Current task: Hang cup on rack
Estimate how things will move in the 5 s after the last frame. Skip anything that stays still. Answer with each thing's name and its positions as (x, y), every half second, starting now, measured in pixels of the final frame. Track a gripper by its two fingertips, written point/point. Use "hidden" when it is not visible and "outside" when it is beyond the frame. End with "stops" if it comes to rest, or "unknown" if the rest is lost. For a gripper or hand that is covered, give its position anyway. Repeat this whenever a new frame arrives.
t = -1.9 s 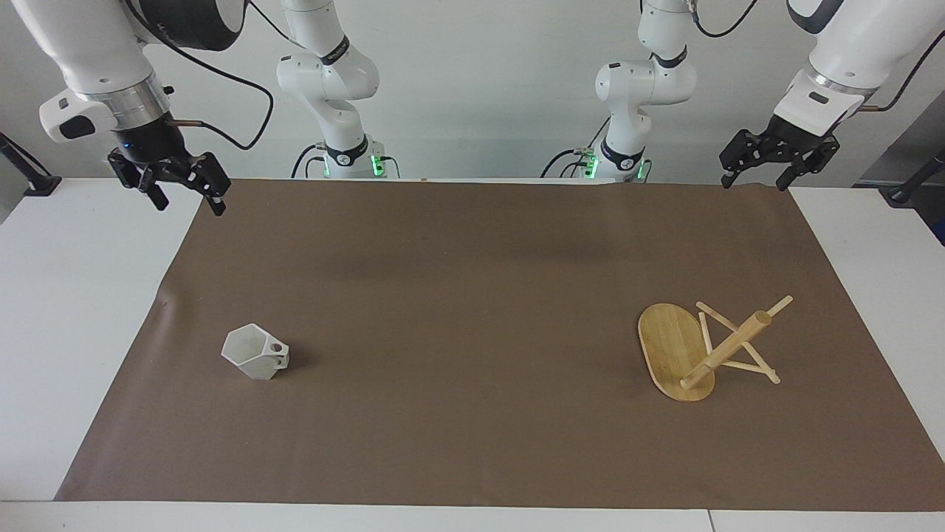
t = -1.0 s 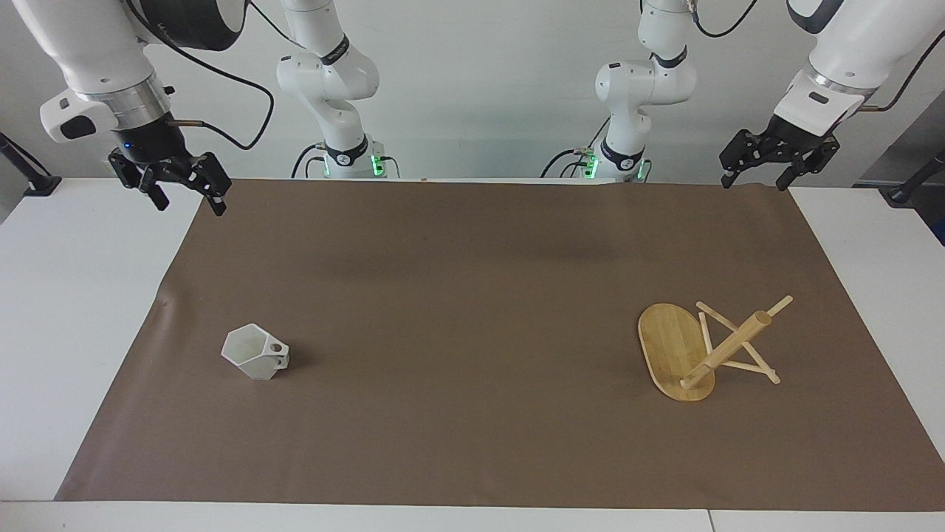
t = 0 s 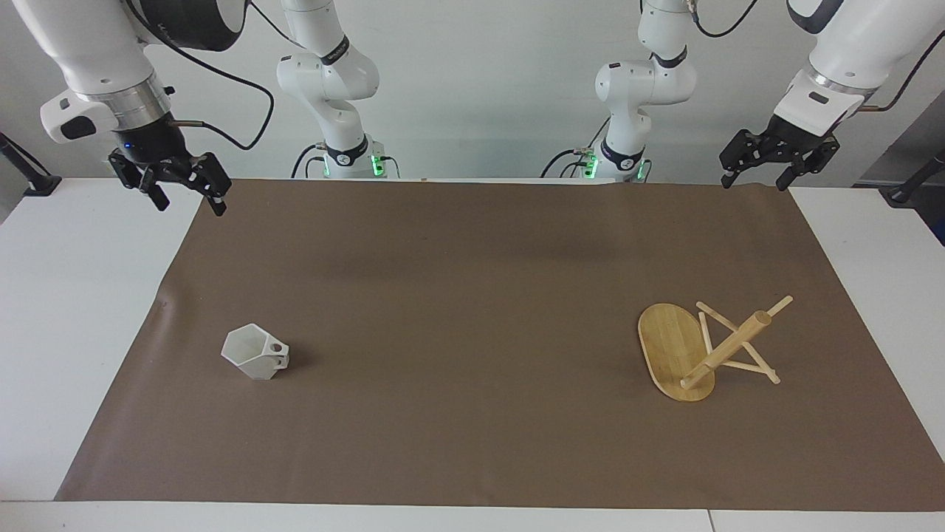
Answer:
robot's right gripper: (166, 207)/(219, 212) (168, 208)/(221, 212) (172, 209)/(224, 213) (172, 209)/(224, 213) (172, 209)/(224, 213) (172, 209)/(224, 213) (171, 209)/(223, 213) (166, 217)/(219, 221) (161, 254)/(215, 257) (176, 300)/(227, 303) (172, 331)/(224, 331)

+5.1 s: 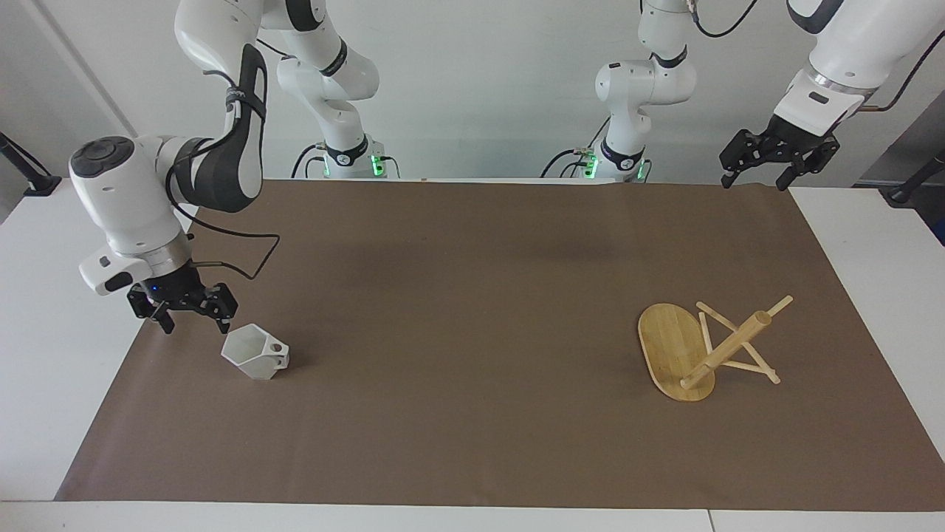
white hexagonal cup: (255, 352) (255, 352) (255, 352) (255, 352) (255, 352) (255, 352) (257, 352) (258, 352) (272, 331) (286, 304) (350, 270)
robot's right gripper: (172, 335)/(224, 334) (188, 351)/(236, 350) (194, 354)/(238, 353) (199, 353)/(238, 355) (209, 352)/(244, 354) (219, 353)/(239, 354) (230, 354)/(235, 354) (232, 354)/(234, 354) (254, 324)/(256, 324) (273, 296)/(275, 296) (327, 273)/(329, 272)

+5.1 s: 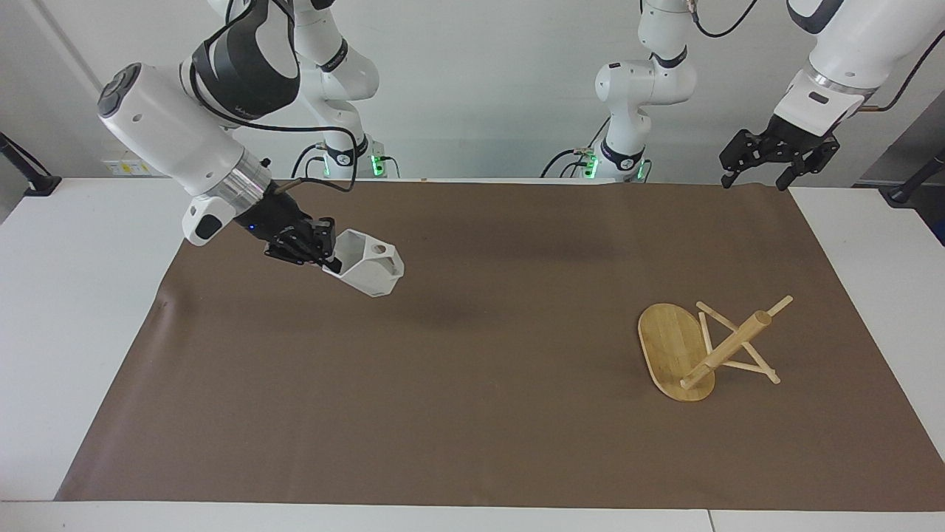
white hexagonal cup: (365, 263) (406, 250) (487, 222) (536, 196) (574, 187) (611, 184) (619, 182) stops
robot's left gripper: (730, 184)/(781, 185) (713, 163)/(763, 165) (697, 168)/(741, 161) (650, 180)/(663, 153) (665, 197)/(649, 163) (673, 209)/(648, 172) (673, 217)/(649, 180) (655, 213)/(633, 176) (649, 214)/(629, 177) (640, 213)/(626, 185) (641, 213)/(627, 186)
robot's right gripper: (340, 269)/(341, 268) (410, 251)/(412, 250) (473, 229)/(475, 228) (524, 200)/(526, 198) (560, 197)/(562, 196) (581, 195)/(583, 194) (589, 192)/(591, 191) stops

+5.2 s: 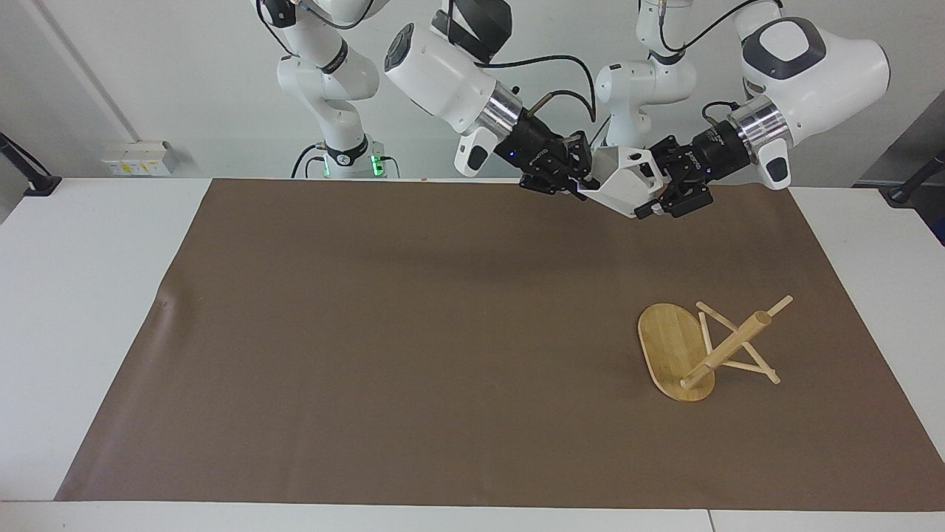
white hexagonal cup: (622, 182) (622, 183) (625, 190) (638, 211) (653, 243) (656, 280) (661, 304) (670, 315) (677, 322) (688, 326) (697, 330)
robot's left gripper: (640, 212)/(626, 186) (640, 214)/(628, 188) (645, 220)/(634, 193) (655, 230)/(645, 204) (687, 258)/(662, 231) (682, 289)/(653, 264) (688, 307)/(656, 284) (699, 317)/(664, 296) (703, 322)/(668, 302) (710, 325)/(674, 306) (719, 328)/(682, 311)
robot's right gripper: (588, 195)/(596, 190) (575, 200)/(603, 184) (564, 202)/(605, 177) (548, 215)/(588, 192) (494, 246)/(532, 229) (414, 272)/(454, 261) (344, 282)/(388, 275) (288, 283)/(334, 282) (253, 277)/(297, 280) (226, 268)/(272, 273) (214, 258)/(263, 263)

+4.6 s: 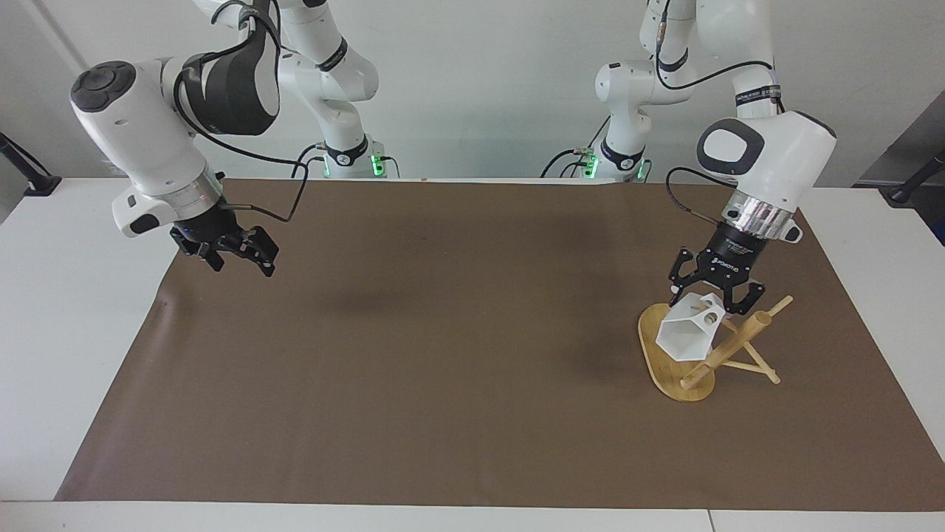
white hexagonal cup: (690, 327) (698, 331) (701, 335) stops
robot's left gripper: (712, 325)/(675, 307) (719, 328)/(682, 311) (722, 330)/(684, 314) (738, 329)/(690, 309) (739, 317)/(692, 294) (753, 285)/(707, 258) (751, 258)/(725, 224) (746, 228)/(767, 207) (732, 209)/(776, 205) (738, 182)/(790, 180) (734, 185)/(786, 183)
robot's right gripper: (223, 268)/(270, 273) (212, 257)/(262, 261) (205, 247)/(255, 250) (198, 231)/(249, 235) (183, 219)/(234, 224) (177, 215)/(228, 221) stops

